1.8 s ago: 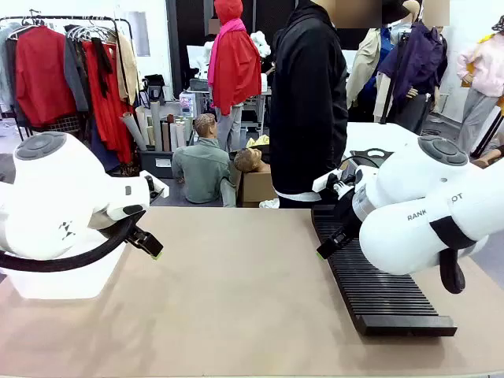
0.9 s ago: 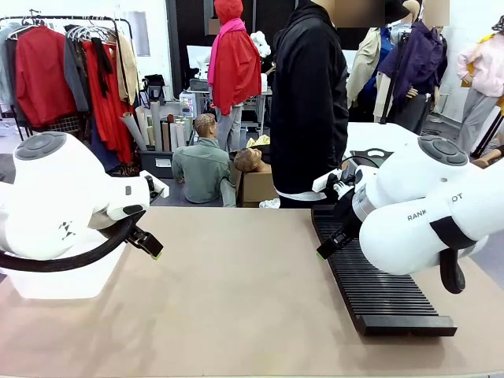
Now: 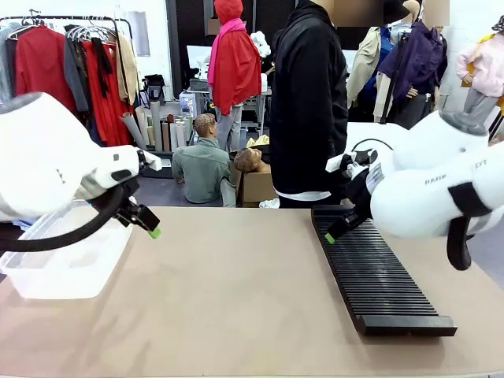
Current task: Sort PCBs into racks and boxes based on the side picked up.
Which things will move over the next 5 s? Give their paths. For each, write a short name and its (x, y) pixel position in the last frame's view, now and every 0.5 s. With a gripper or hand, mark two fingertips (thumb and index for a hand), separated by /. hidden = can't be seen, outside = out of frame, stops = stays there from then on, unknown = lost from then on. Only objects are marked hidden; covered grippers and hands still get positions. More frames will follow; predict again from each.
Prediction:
black tray: (396, 168) (396, 168) (383, 159) (370, 150) (323, 158) (277, 166) (242, 173) (234, 181) (241, 187) (249, 190) (251, 191)
green circuit board: hidden hidden hidden (374, 156) (318, 162) (262, 168) (221, 175) (214, 183) (224, 184) (239, 170) (246, 165)
green circuit board: hidden hidden hidden (363, 146) (327, 154) (291, 163) (263, 171) (255, 178) (262, 184) (269, 186) (270, 187)
hand on the left: outside outside outside (370, 159)/(365, 165) (301, 160)/(298, 167) (231, 160)/(230, 169) (201, 163)/(192, 172) (221, 172)/(199, 178) (229, 176)/(211, 178) (238, 160)/(235, 158) (245, 151)/(249, 145)
hand on the right: outside outside outside (360, 134)/(365, 132) (338, 144)/(341, 147) (316, 154)/(317, 161) (297, 163)/(297, 173) (288, 170)/(289, 181) (294, 176)/(295, 186) (302, 178)/(302, 187) (304, 180)/(304, 189)
robot's left gripper: (156, 235)/(130, 223) (129, 200)/(108, 200) (86, 168)/(77, 186) (40, 153)/(39, 179) (18, 157)/(19, 185) (12, 151)/(16, 179) stops
robot's right gripper: (354, 223)/(329, 237) (367, 201)/(345, 200) (391, 192)/(376, 172) (411, 187)/(407, 155) (431, 188)/(434, 153) stops

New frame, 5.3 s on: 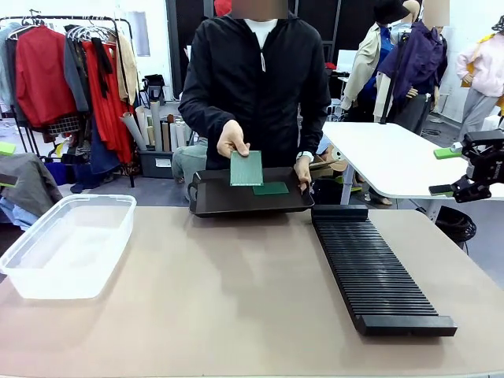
green circuit board: (247, 169) (240, 173) (236, 176) (239, 178) (241, 181) (240, 184) (236, 185) (235, 187) (237, 188) (238, 183) (237, 183)
hand on the left: (246, 154)/(249, 146) (238, 160)/(240, 151) (235, 162)/(237, 153) (238, 164)/(240, 155) (241, 167)/(243, 158) (240, 169)/(242, 161) stops
robot's left gripper: (13, 152)/(17, 181) (47, 143)/(53, 174) (94, 142)/(98, 174) (137, 147)/(139, 176) (171, 165)/(172, 190) (197, 168)/(198, 191) (222, 170)/(221, 191) (235, 172)/(232, 192) (238, 175)/(236, 189) (240, 181)/(239, 185) (237, 184)/(237, 186)

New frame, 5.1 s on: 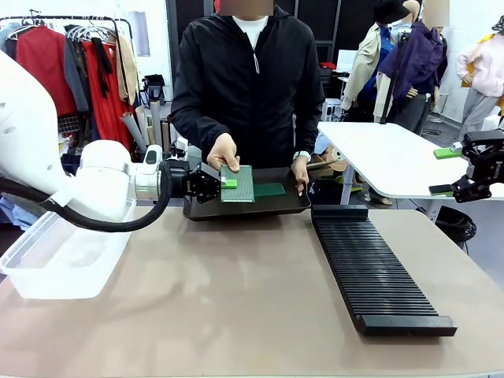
green circuit board: (237, 183) (237, 183) (237, 183) (237, 183) (237, 184) (224, 183) (190, 181) (143, 184) (93, 188) (71, 199) (75, 217)
hand on the left: (236, 169)/(239, 159) (236, 169)/(239, 159) (236, 169)/(239, 159) (235, 154)/(239, 161) outside (190, 167)/(185, 177) (187, 165)/(180, 178) (189, 171)/(182, 179) (189, 176)/(184, 182) stops
robot's left gripper: (237, 185)/(237, 186) (237, 185)/(237, 186) (237, 185)/(237, 186) (237, 185)/(237, 186) (237, 185)/(237, 186) (233, 186)/(233, 188) (192, 181)/(191, 183) (138, 185)/(138, 186) (93, 189)/(93, 190) (68, 198)/(67, 199) (75, 218)/(74, 219)

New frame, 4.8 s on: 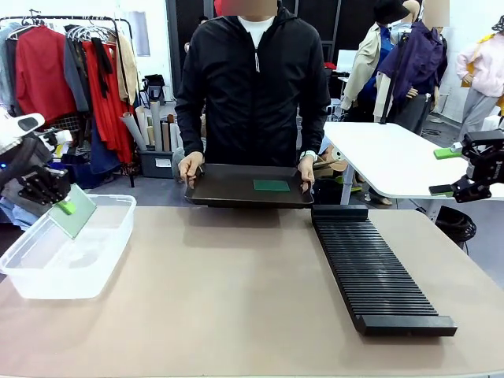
green circuit board: (72, 211) (80, 226) (88, 235) (91, 242) (90, 249) (90, 256) stops
hand on the right: (306, 179)/(306, 189) (304, 179)/(304, 189) (303, 179)/(303, 189) (302, 179)/(303, 189) (302, 177)/(306, 188) (301, 174)/(309, 186) (282, 176)/(301, 186) (259, 179)/(290, 187) (269, 176)/(278, 176) (277, 176)/(272, 171) (274, 171)/(268, 167)
robot's left gripper: (72, 212)/(71, 213) (81, 227)/(80, 227) (89, 235)/(87, 236) (95, 244)/(93, 245) (97, 245)/(92, 247) (98, 236)/(78, 242) (90, 216)/(59, 222) (90, 215)/(59, 221) (90, 216)/(59, 222) (93, 212)/(63, 220) (98, 188)/(78, 208)

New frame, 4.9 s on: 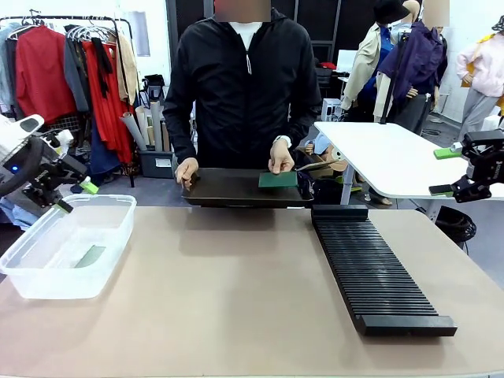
green circuit board: (278, 180) (267, 173) (256, 166) (246, 166) (244, 167) (243, 169) (245, 169) (254, 172) (258, 175) (261, 178) (263, 180)
hand on the right: (276, 172)/(271, 169) (265, 165)/(259, 162) (254, 157)/(247, 155) (245, 158)/(237, 154) (242, 159)/(234, 155) (242, 161)/(234, 158) (244, 161)/(236, 158) (252, 163)/(244, 160) (256, 166)/(247, 163) (258, 169)/(250, 166) (261, 171)/(251, 168)
robot's left gripper: (96, 193)/(73, 210) (105, 165)/(94, 192) (103, 148)/(100, 179) stops
robot's right gripper: (430, 191)/(435, 156) (430, 191)/(435, 156) (430, 191)/(435, 156) (430, 191)/(435, 156) (430, 191)/(435, 156) (417, 194)/(420, 160) (382, 193)/(385, 161) (355, 189)/(358, 161) (326, 186)/(328, 159) (301, 189)/(303, 163) (287, 191)/(289, 166)

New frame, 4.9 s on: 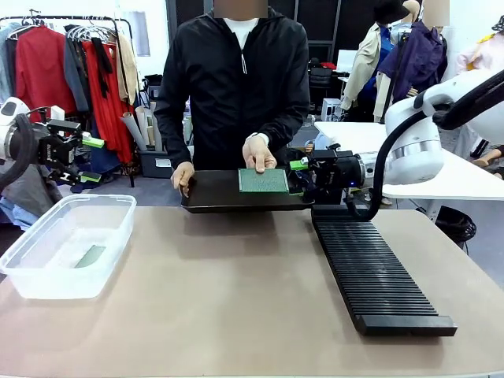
black tray: (247, 191) (248, 191) (249, 191) (250, 191) (250, 190) (249, 190) (249, 190) (250, 190) (247, 189) (242, 188) (237, 189)
hand on the right: (261, 171)/(251, 168) (261, 171)/(251, 168) (258, 172)/(250, 169) (257, 169)/(249, 167) (255, 166)/(247, 163) (255, 163)/(247, 161) (256, 164)/(247, 161) (256, 164)/(247, 161) (276, 161)/(277, 167) (289, 161)/(295, 176) (289, 170)/(293, 187)
robot's right gripper: (289, 192)/(291, 167) (277, 189)/(279, 165) (269, 185)/(271, 161) (268, 183)/(270, 162) (265, 176)/(266, 166) (265, 172)/(265, 171) stops

